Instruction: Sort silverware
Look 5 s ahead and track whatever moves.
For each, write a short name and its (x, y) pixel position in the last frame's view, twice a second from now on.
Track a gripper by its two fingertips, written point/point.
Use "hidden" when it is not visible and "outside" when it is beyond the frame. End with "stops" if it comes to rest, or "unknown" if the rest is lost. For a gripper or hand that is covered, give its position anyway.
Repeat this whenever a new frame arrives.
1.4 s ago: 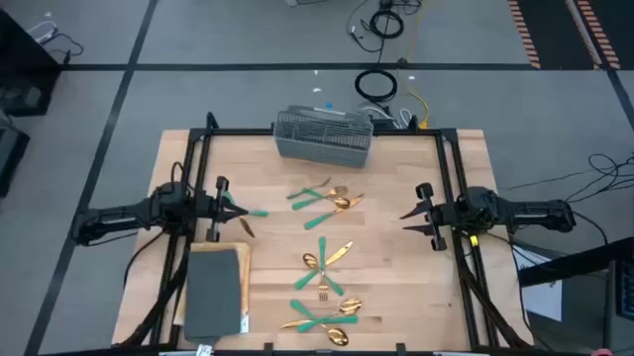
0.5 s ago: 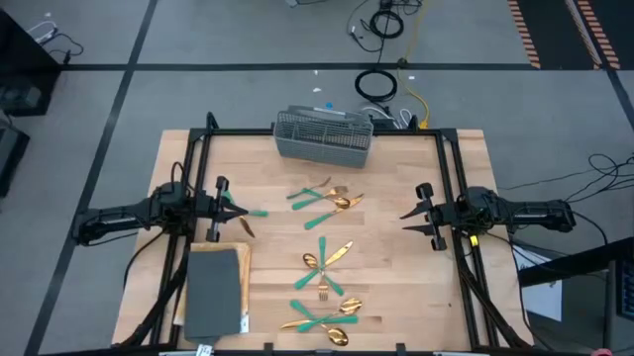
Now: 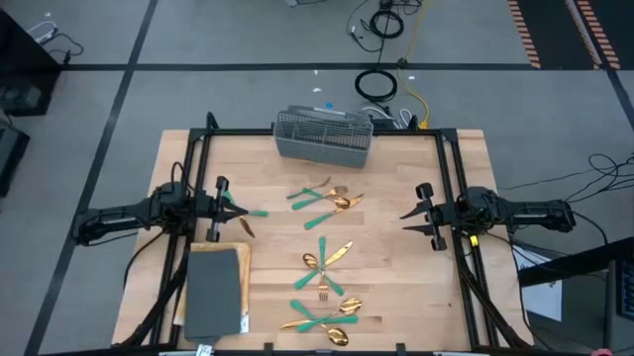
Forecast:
robot's left gripper: (248, 213)/(248, 214) (248, 213)/(248, 214) (248, 213)/(248, 214) (236, 194)/(236, 195) (213, 177)/(213, 178) (236, 165)/(237, 166) (256, 178)/(258, 187) (251, 195)/(253, 204) (242, 204)/(247, 210) (239, 210)/(242, 217) (243, 209)/(245, 216)

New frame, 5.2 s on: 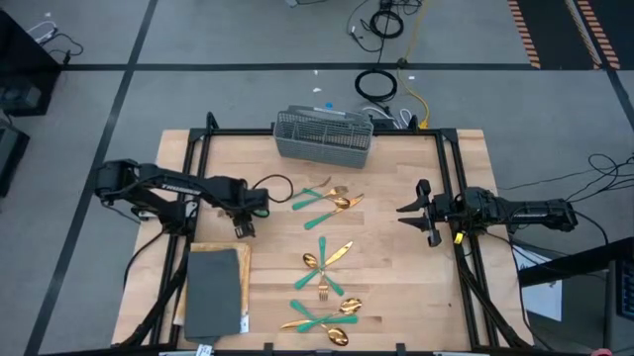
green-handled gold fork: (243, 213) (244, 210) (245, 209) hidden (258, 110) (272, 106) (273, 109) (276, 118) hidden hidden hidden
robot's left gripper: (242, 210)/(244, 217) (242, 214)/(242, 215) (256, 202)/(256, 202) (263, 124)/(263, 125) (257, 112)/(257, 112) (273, 103)/(273, 103) (269, 107)/(269, 107) (272, 114)/(270, 116) (277, 116)/(273, 118) (283, 92)/(282, 95) (278, 96)/(281, 101)
robot's right gripper: (398, 219)/(396, 212) (398, 219)/(396, 212) (398, 219)/(396, 212) (398, 219)/(396, 212) (398, 219)/(396, 212) (398, 219)/(396, 212) (398, 219)/(396, 212) (398, 219)/(396, 212) (398, 219)/(396, 212) (393, 191)/(394, 190) (380, 185)/(380, 185)

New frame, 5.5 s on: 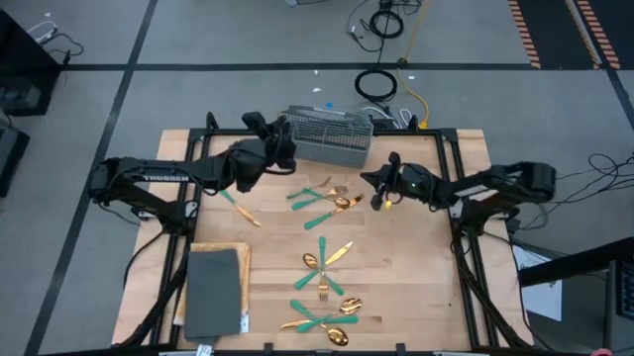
robot's left gripper: (285, 117)/(288, 122) (298, 152)/(301, 157) (287, 154)/(290, 158) (290, 156)/(293, 160) (289, 152)/(292, 156) (289, 151)/(292, 155) (290, 153)/(293, 156) (300, 167)/(302, 171) (301, 175)/(303, 180) (314, 176)/(315, 184) (314, 180)/(316, 188)
robot's right gripper: (359, 174)/(359, 174) (339, 174)/(339, 174) (341, 168)/(341, 168) (343, 160)/(343, 160) (345, 154)/(345, 154) (341, 151)/(341, 151) (343, 151)/(343, 151) (333, 173)/(333, 171) (346, 196)/(347, 189) (355, 215)/(355, 208) (361, 226)/(360, 219)

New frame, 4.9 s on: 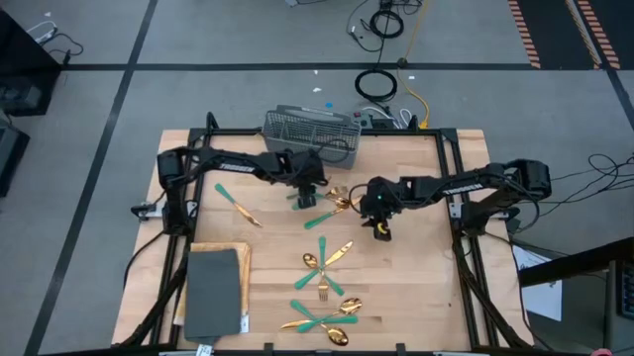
green-handled gold fork: (309, 189) (309, 189) (309, 188) (308, 191) hidden (272, 126) (275, 115) (276, 119) (277, 123) (278, 128) hidden
robot's left gripper: (313, 180)/(314, 188) (314, 183)/(316, 190) (316, 186)/(316, 187) (317, 189)/(317, 190) (320, 139)/(320, 139) (279, 119)/(280, 119) (274, 109)/(274, 109) (276, 114)/(276, 114) (277, 116)/(282, 118) stops

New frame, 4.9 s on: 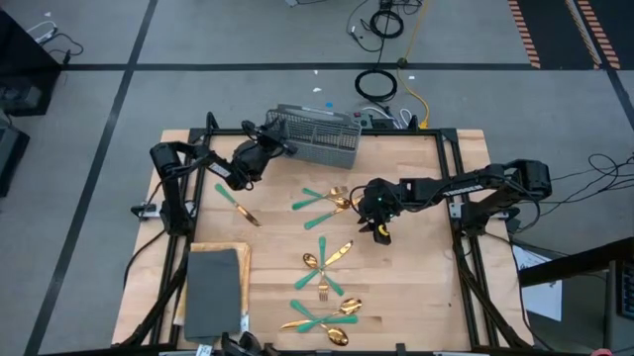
green-handled gold fork: (320, 198) (320, 198) (320, 198) (320, 198) (320, 198) (320, 198) (320, 198) (320, 198) (313, 203) (309, 207) (309, 207)
green-handled gold spoon: (327, 198) (327, 198) (327, 198) (327, 198) (327, 198) (327, 198) (327, 198) (326, 197) (305, 194) (290, 193) (290, 192)
robot's left gripper: (280, 117)/(285, 120) (282, 116)/(287, 120) (277, 121)/(282, 126) (267, 142)/(272, 148) (255, 158)/(259, 166) (255, 160)/(259, 168) (257, 162)/(261, 170) (258, 162)/(262, 170) (259, 164)/(263, 172) (258, 162)/(263, 170) (252, 153)/(257, 159)
robot's right gripper: (358, 231)/(357, 224) (357, 230)/(356, 223) (346, 210)/(347, 203) (351, 206)/(354, 195) (350, 204)/(352, 193) (346, 208)/(349, 197) (344, 208)/(346, 197) (342, 206)/(345, 197) (344, 203)/(344, 201) (336, 215)/(336, 209) (326, 205)/(325, 193)

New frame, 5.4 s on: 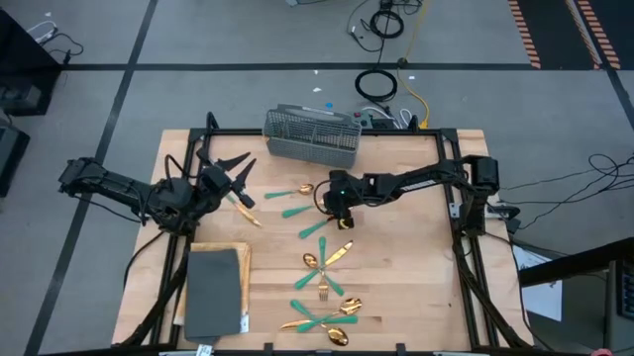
green-handled gold fork: (309, 207) (310, 205) (311, 201) (312, 197) (316, 141) (315, 109) (305, 115) (300, 119) (299, 121) (297, 125) (294, 131)
robot's right gripper: (324, 209)/(323, 197) (325, 206)/(323, 194) (325, 196)/(326, 193) (328, 188)/(328, 188) (343, 120)/(343, 120) (325, 92)/(325, 92) (311, 100)/(311, 100) (308, 103)/(308, 103) (305, 109)/(303, 106) (298, 105)/(295, 98) (303, 104)/(301, 96)

